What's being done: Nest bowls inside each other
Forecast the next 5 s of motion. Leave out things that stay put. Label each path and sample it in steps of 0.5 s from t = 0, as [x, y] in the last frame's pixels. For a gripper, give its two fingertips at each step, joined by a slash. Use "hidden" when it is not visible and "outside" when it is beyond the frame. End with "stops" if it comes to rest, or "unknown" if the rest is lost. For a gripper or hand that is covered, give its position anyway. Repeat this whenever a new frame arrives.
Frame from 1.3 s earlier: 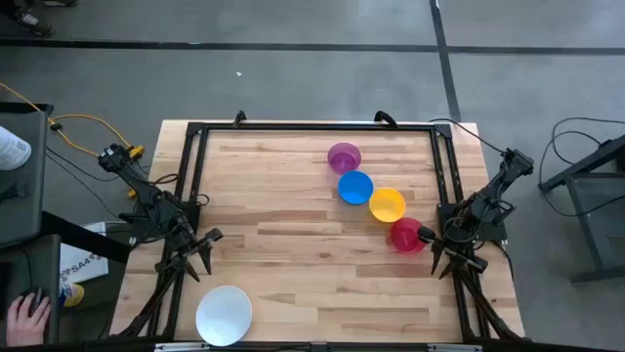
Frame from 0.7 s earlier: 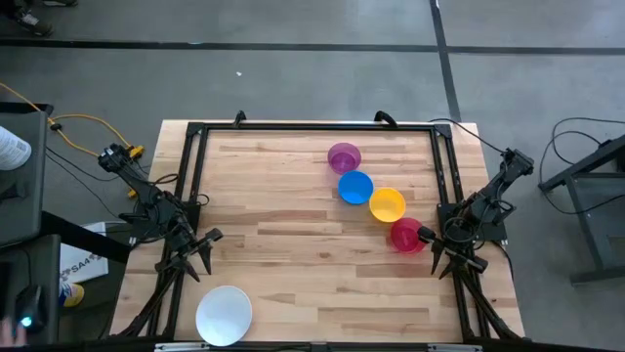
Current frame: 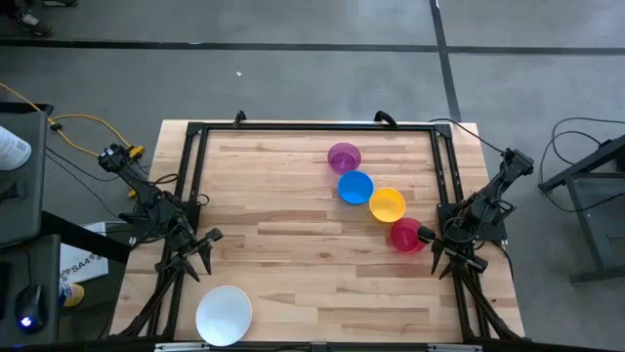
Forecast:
robot's left gripper: [210, 277]/[199, 283] [210, 277]/[199, 283] [211, 277]/[200, 283] [229, 258]/[222, 267] [239, 238]/[234, 249] [242, 214]/[241, 225] [242, 214]/[241, 225] [242, 214]/[241, 225] [242, 214]/[241, 225] [242, 209]/[242, 219] [241, 206]/[242, 216]
robot's right gripper: [439, 278]/[432, 275] [439, 278]/[432, 275] [439, 278]/[432, 275] [439, 278]/[432, 275] [439, 278]/[432, 275] [439, 278]/[432, 275] [438, 278]/[432, 274] [433, 274]/[427, 270] [451, 249]/[446, 243] [451, 247]/[445, 242] [403, 209]/[402, 204]

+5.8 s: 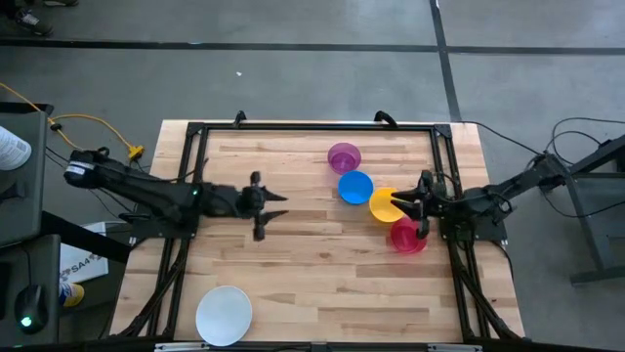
robot's left gripper: [289, 199]/[290, 210] [292, 180]/[291, 190] [300, 170]/[300, 179] stops
robot's right gripper: [389, 201]/[389, 195] [375, 193]/[376, 187] [361, 169]/[363, 165] [354, 154]/[358, 151] [359, 152]/[363, 150] [359, 156]/[362, 154] [355, 157]/[358, 155] [355, 155]/[357, 154] [353, 158]/[354, 158] [351, 159]/[351, 159] [348, 151]/[348, 151]

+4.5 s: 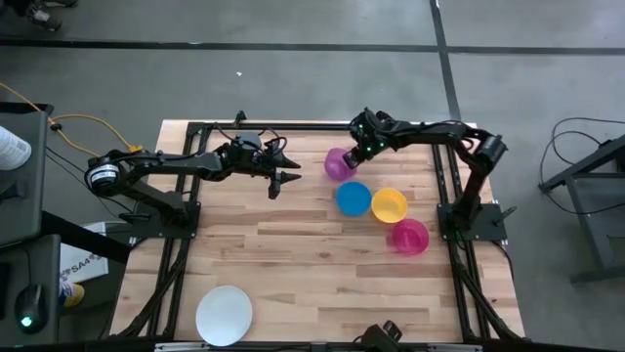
purple bowl: [341, 164] [338, 160] [335, 159] [331, 174] [326, 191] [323, 199] [320, 201] [319, 201] [318, 202] [315, 202] [312, 199]
robot's left gripper: [300, 168]/[301, 177] [300, 169]/[301, 177] [300, 178]/[299, 187] [306, 189]/[303, 199] [309, 197]/[305, 206] [309, 208]/[304, 217] [306, 208]/[301, 216] [304, 212]/[303, 215] [303, 216]/[303, 216] stops
robot's right gripper: [351, 159]/[351, 159] [348, 151]/[348, 151] [346, 148]/[346, 148] [339, 162]/[339, 162] [331, 179]/[331, 179] [327, 185]/[327, 185] [322, 186]/[322, 186] [325, 185]/[325, 185] [321, 188]/[321, 188] [320, 190]/[321, 187] [319, 195]/[321, 191]

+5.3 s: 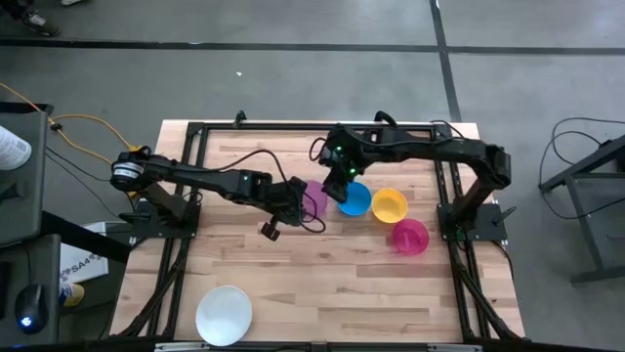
purple bowl: [311, 198] [304, 197] [278, 231] [253, 264] [229, 293] [222, 308] [226, 314] stops
robot's left gripper: [300, 215]/[300, 215] [293, 216]/[293, 216] [272, 246]/[272, 246] [246, 289]/[246, 289] [217, 317]/[217, 317] [209, 326]/[209, 326] [217, 333]/[216, 333] stops
robot's right gripper: [323, 190]/[324, 185] [346, 193]/[348, 187] [353, 199]/[355, 193] [348, 201]/[350, 195] [341, 195]/[344, 191] [335, 201]/[338, 197] [332, 206]/[335, 202] [333, 213]/[336, 208] [334, 224]/[337, 220] [335, 232]/[338, 227] [336, 233]/[339, 228]

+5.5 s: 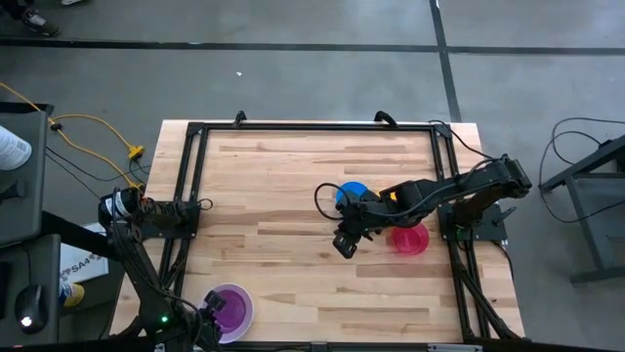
robot's left gripper: [213, 329]/[212, 332] [215, 328]/[212, 332] [217, 330]/[211, 338] [219, 324]/[214, 332] [250, 263]/[247, 271] [262, 239]/[259, 247] [270, 219]/[267, 228] [278, 210]/[276, 218] stops
robot's right gripper: [336, 233]/[339, 228] [336, 233]/[339, 228] [336, 233]/[339, 228] [336, 233]/[339, 228] [352, 229]/[356, 224] [368, 229]/[371, 223] [364, 201]/[367, 196] [362, 177]/[366, 173] [367, 187]/[370, 183] [365, 191]/[368, 188] [363, 193]/[367, 190]

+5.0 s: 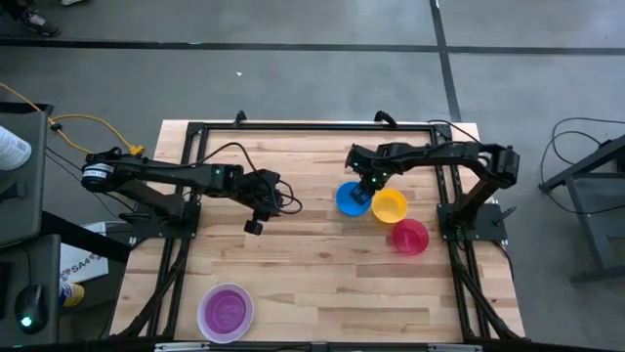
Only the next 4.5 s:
blue bowl: [353, 198] [353, 198] [353, 199] [353, 201] [351, 202] [345, 203] [339, 209] [336, 219] [335, 227] [334, 232]
robot's left gripper: [282, 208]/[279, 215] [282, 208]/[279, 215] [282, 208]/[279, 215] [282, 208]/[279, 215] [282, 208]/[280, 215] [282, 215]/[279, 222] [291, 221]/[287, 228] [306, 225]/[301, 232] [316, 232]/[311, 238] [320, 232]/[314, 237]
robot's right gripper: [363, 193]/[367, 190] [361, 194]/[365, 191] [362, 193]/[365, 191] [363, 192]/[363, 192] [362, 192]/[362, 192] [356, 191]/[356, 191] [350, 194]/[350, 194] [345, 208]/[345, 208] [342, 215]/[342, 215] [340, 219]/[340, 219]

